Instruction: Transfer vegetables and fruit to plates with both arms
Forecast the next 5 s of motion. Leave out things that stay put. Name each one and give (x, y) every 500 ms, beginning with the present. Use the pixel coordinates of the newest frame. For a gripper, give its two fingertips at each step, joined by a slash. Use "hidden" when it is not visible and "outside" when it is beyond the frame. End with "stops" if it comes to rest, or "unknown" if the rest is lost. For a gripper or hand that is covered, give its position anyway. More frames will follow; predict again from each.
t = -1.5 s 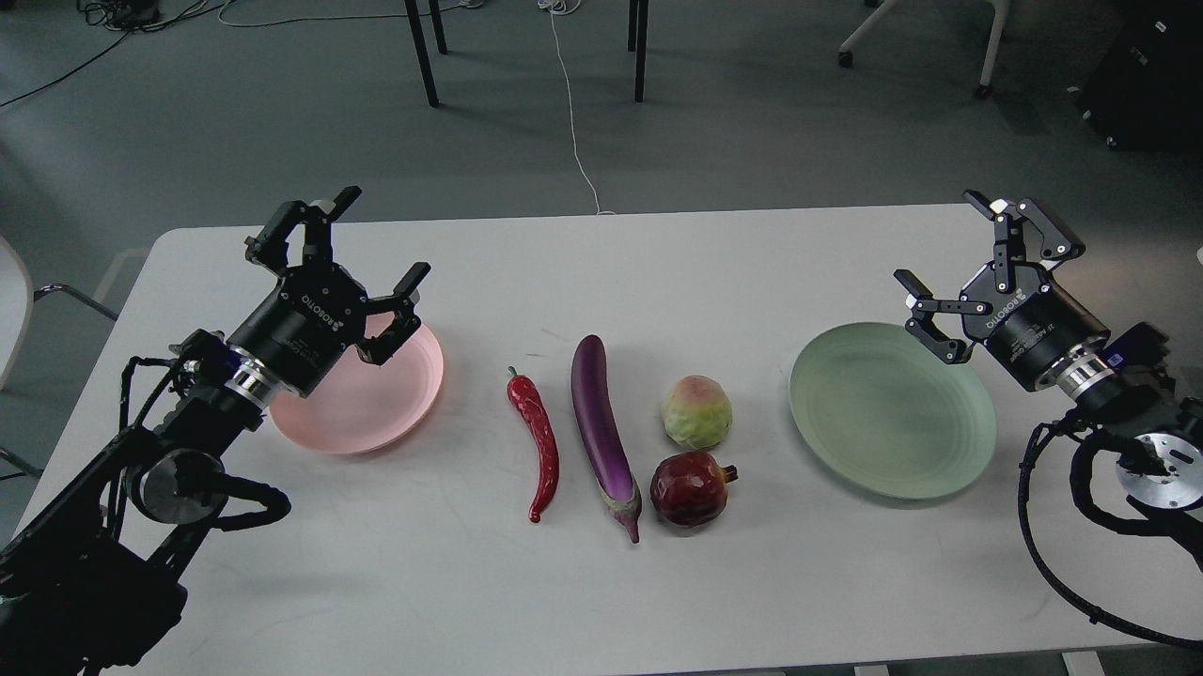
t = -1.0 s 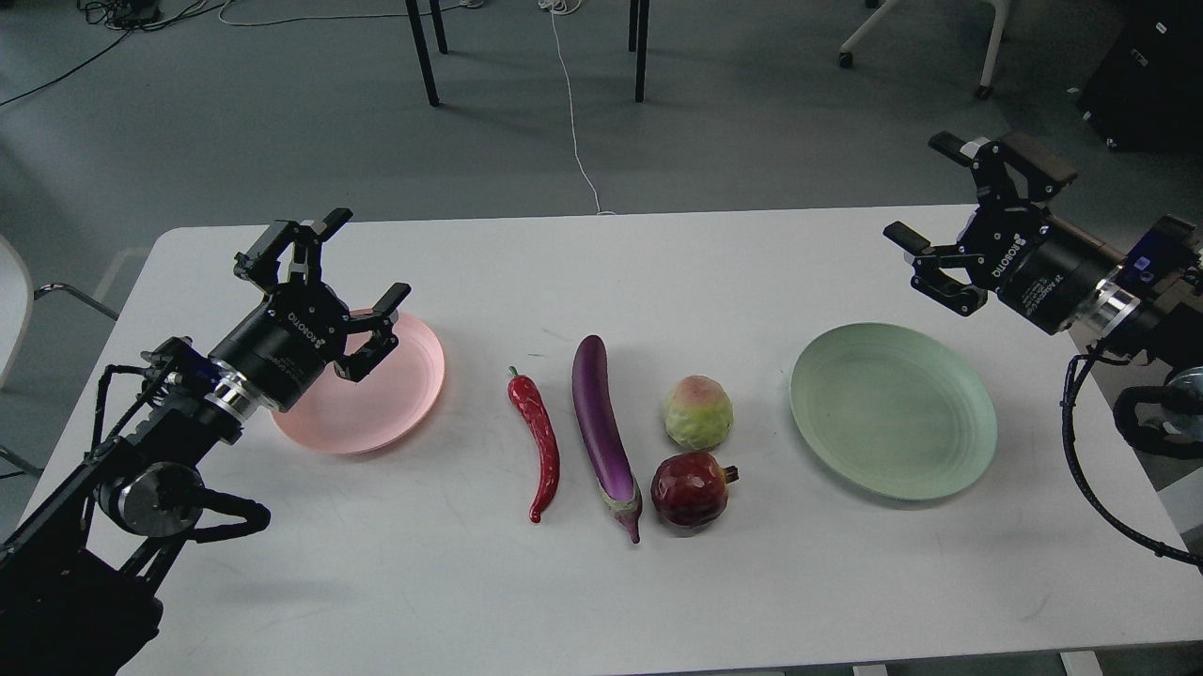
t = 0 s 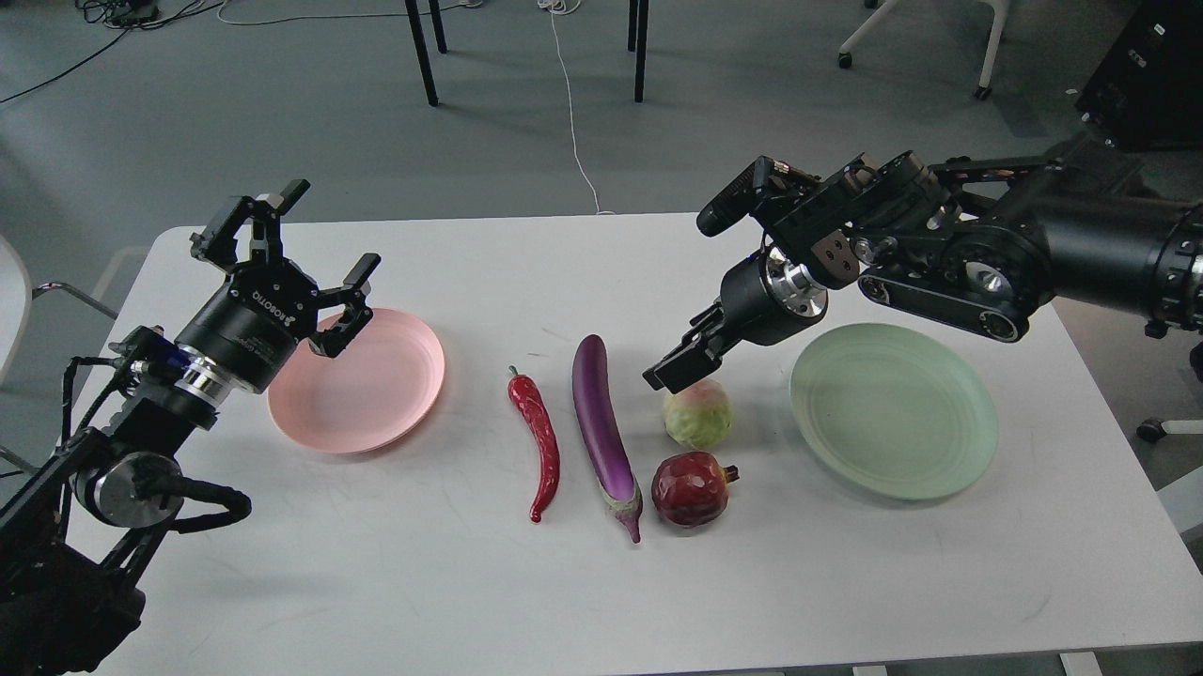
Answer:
green-pink peach: (695, 411) (699, 413) (702, 414) (760, 377) (862, 360) (890, 354) stops
dark red pomegranate: (690, 488) (690, 488) (690, 488) (690, 488) (690, 488) (690, 488) (690, 488) (690, 489) (695, 486) (764, 374) (887, 392)
robot's left gripper: (295, 185)/(367, 252) (288, 182)/(362, 248) (283, 180)/(358, 247) (278, 177)/(354, 243) (282, 176)/(358, 243) (276, 174)/(352, 242) (276, 177)/(351, 244) (276, 178)/(351, 245) (268, 177)/(342, 245) (266, 177)/(340, 244) (277, 174)/(349, 243)
robot's right gripper: (651, 382)/(695, 334) (657, 416)/(699, 368) (683, 432)/(697, 415) (787, 335)/(803, 320) (889, 367)/(921, 337) (849, 345)/(895, 296) (734, 429)/(761, 362) (670, 519)/(683, 445) (667, 517)/(671, 489) (735, 386)/(742, 365) (857, 407)/(877, 370)

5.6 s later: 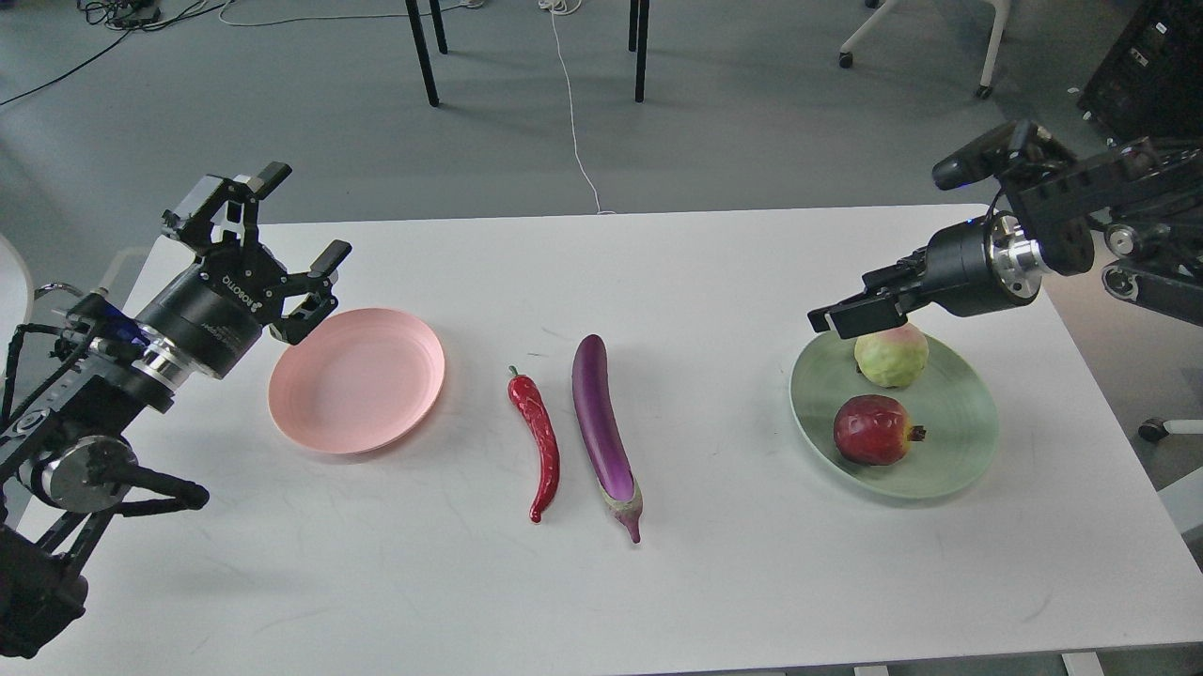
dark red pomegranate: (872, 430) (858, 426) (851, 415) (846, 406) stops
purple eggplant: (601, 434) (601, 434) (601, 434) (601, 434) (601, 434) (587, 437) (627, 439) (482, 319) (304, 357) (300, 390) (306, 402)
robot's left gripper: (275, 173)/(341, 244) (367, 168)/(395, 235) (589, 328)/(531, 325) (620, 377)/(557, 364) (627, 396)/(564, 380) (611, 400)/(592, 395) (643, 400)/(628, 400) (494, 268)/(479, 269) (331, 315)/(313, 312) (343, 348)/(295, 343) (386, 311)/(322, 306)
robot's right gripper: (826, 358)/(871, 311) (960, 161)/(935, 244) (1108, 175)/(1042, 251) (1108, 189)/(1043, 264) (1109, 196)/(1045, 270) (1109, 199)/(1045, 273) (1109, 199)/(1046, 273) (1107, 202)/(1044, 276) (1101, 207)/(1040, 280) stops

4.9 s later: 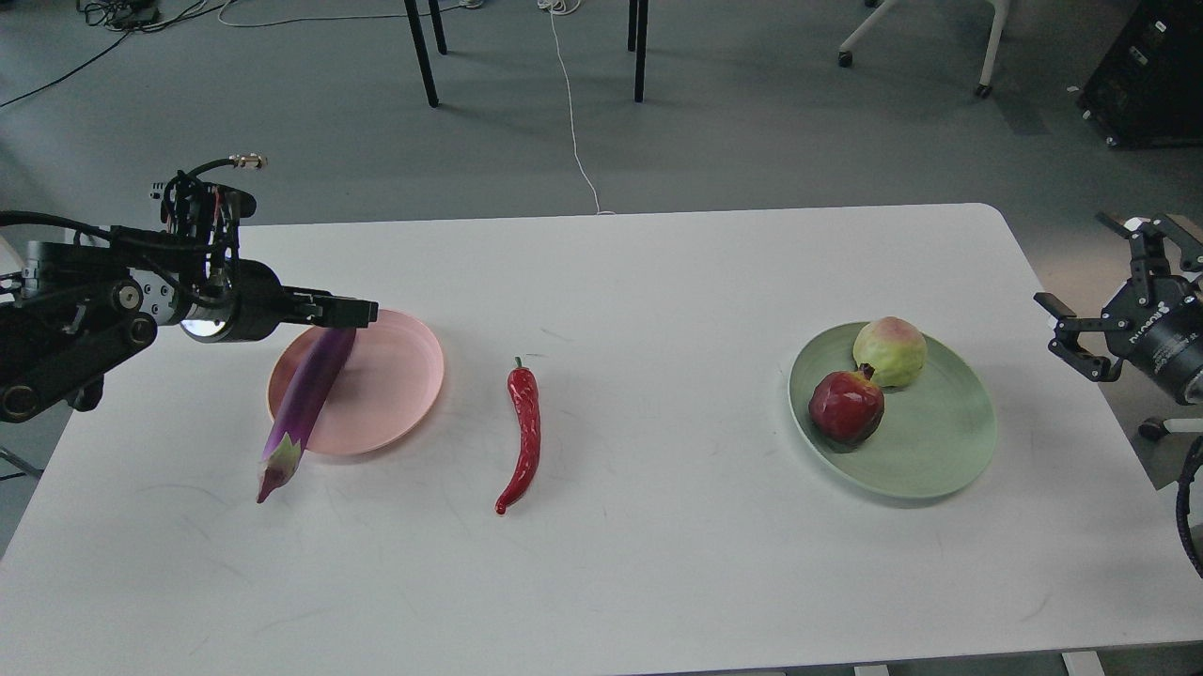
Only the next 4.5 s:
red chili pepper: (524, 434) (524, 434) (524, 434) (525, 434) (525, 430) (492, 363) (430, 354) (396, 376) stops
robot's left gripper: (372, 323)/(307, 318) (528, 370)/(467, 353) (558, 412)/(496, 395) (548, 419)/(495, 408) (544, 415)/(527, 411) (519, 341)/(503, 338) (402, 331)/(359, 330) (418, 319)/(350, 321) (445, 136)/(451, 211) (291, 210)/(358, 269)
robot's right gripper: (1098, 215)/(1038, 288) (1099, 222)/(1039, 295) (1120, 228)/(1059, 301) (1131, 236)/(1070, 310) (1130, 237)/(1069, 310) (1127, 237)/(1066, 310) (1118, 241)/(1059, 313) (1115, 240)/(1056, 313) (1094, 126)/(1018, 204) (975, 114)/(901, 189)

